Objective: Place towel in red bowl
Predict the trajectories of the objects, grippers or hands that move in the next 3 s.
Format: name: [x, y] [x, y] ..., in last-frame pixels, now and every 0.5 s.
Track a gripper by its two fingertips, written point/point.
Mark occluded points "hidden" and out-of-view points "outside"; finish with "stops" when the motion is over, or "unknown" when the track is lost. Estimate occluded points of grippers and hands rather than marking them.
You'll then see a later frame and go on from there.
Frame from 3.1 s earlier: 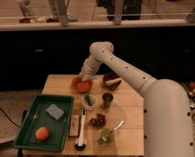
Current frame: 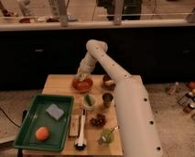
robot's right gripper: [80, 81]/[79, 80] [80, 83]/[79, 82] [81, 83]/[80, 82] [82, 84]/[81, 83] [82, 84]/[81, 84] [87, 87]/[77, 82] [91, 87]/[75, 79]

